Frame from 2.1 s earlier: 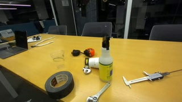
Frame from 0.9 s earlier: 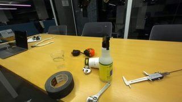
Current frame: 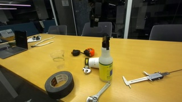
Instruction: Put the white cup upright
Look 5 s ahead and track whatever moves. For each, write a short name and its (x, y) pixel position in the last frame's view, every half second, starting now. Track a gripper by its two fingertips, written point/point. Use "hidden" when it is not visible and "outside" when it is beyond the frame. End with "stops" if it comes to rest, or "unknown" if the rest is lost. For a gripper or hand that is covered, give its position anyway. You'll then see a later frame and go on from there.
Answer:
white foam cup: (99, 63) (99, 63) (99, 63) (99, 63) (99, 63) (99, 64) (99, 64) (99, 65) (101, 65) (107, 64) (117, 57)
spray bottle with yellow label: (106, 62) (106, 62) (106, 62) (106, 62) (106, 62) (106, 62) (106, 62) (106, 62) (107, 63) (108, 63) (109, 63)
gripper: (96, 27)/(92, 27) (88, 38)/(90, 38) (85, 43)/(89, 44) (91, 48)/(94, 48) (100, 55)/(102, 52) (100, 59)/(102, 56) (99, 62)/(102, 58) (98, 65)/(100, 61) (99, 65)/(100, 62) (107, 63)/(107, 63) (118, 56)/(117, 56)

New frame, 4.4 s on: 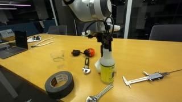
white foam cup: (105, 65) (115, 58) (124, 51) (128, 48) (129, 49) (129, 49) (131, 49) (132, 51) stops
gripper: (104, 64)/(104, 63) (117, 57)/(116, 57) (123, 50)/(123, 50) (124, 48)/(124, 48) (121, 52)/(121, 51) (125, 50)/(125, 50) (128, 49)/(128, 49) (128, 51)/(128, 51) stops

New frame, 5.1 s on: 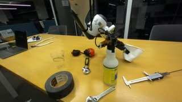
gripper: (129, 52)/(129, 52) (129, 53)/(129, 52) (127, 54)/(129, 52) (126, 54)/(127, 51) (119, 55)/(121, 52) (110, 41)/(110, 41) (106, 16)/(102, 19) outside outside (100, 7)/(83, 15) (102, 14)/(86, 19)

